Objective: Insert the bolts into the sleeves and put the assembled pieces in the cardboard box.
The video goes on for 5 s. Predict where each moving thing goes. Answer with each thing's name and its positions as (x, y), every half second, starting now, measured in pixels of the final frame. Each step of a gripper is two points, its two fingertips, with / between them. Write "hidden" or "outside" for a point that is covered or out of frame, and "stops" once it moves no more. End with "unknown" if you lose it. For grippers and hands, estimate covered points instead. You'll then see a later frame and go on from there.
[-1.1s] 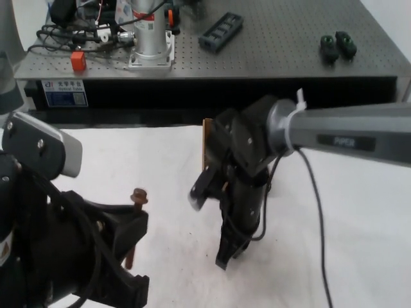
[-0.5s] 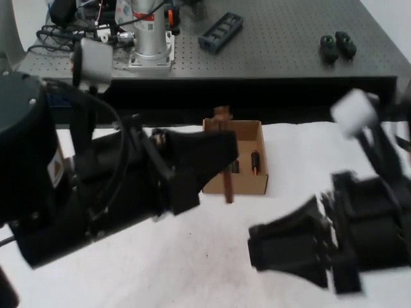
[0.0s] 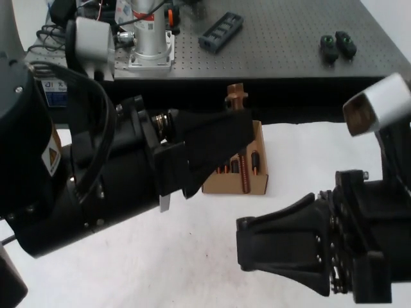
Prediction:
copper-colored bolt: (241, 137) (240, 146) (242, 139) (243, 131) (235, 134) (225, 148) (231, 167) (233, 171) stops
black sleeve: (247, 244) (245, 225) (245, 181) (245, 137) (235, 126) (225, 140) (231, 163) (233, 168) stops
assembled bolt and sleeve: (219, 162) (219, 162) (219, 162) (219, 162) (219, 162) (217, 162) (210, 162) (210, 161) (214, 162) (217, 163) (218, 163)
assembled bolt and sleeve: (235, 171) (235, 171) (235, 171) (235, 171) (235, 171) (238, 171) (244, 172) stops
left gripper: (250, 126)/(238, 117) (249, 133)/(236, 123) (239, 159)/(227, 151) (229, 185)/(218, 179) (152, 233)/(138, 228) (76, 284)/(56, 282) outside outside outside outside outside
right gripper: (239, 248)/(245, 237) (238, 228)/(243, 219) (237, 182)/(244, 176) (237, 136)/(245, 133) (224, 122)/(236, 118) (214, 134)/(231, 129) (248, 106)/(262, 99) (315, 218)/(325, 212) (344, 297)/(352, 295) outside outside

